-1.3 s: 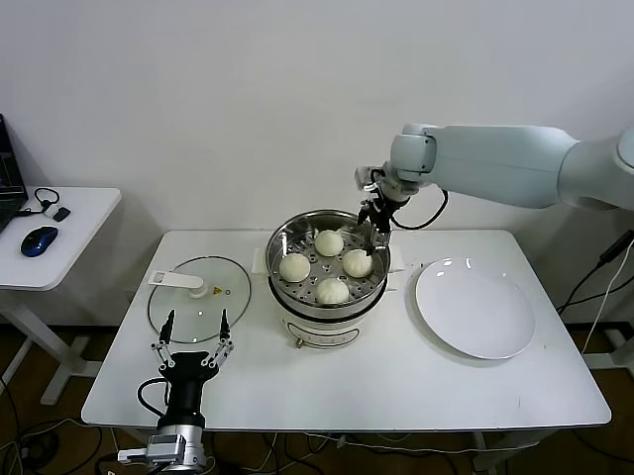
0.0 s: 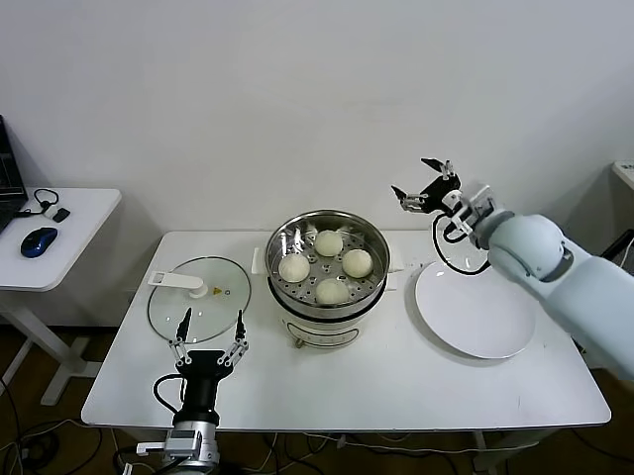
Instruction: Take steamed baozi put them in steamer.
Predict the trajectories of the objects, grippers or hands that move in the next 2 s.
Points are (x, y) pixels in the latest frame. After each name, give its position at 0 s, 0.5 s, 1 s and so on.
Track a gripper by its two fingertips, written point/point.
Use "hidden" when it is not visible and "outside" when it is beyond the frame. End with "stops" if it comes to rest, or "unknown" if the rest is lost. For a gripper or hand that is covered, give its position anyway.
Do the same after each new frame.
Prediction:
robot's right gripper: (422, 161)/(393, 188) (489, 182)/(443, 193) (522, 284)/(473, 282) (523, 311)/(473, 305) (520, 318)/(469, 312)

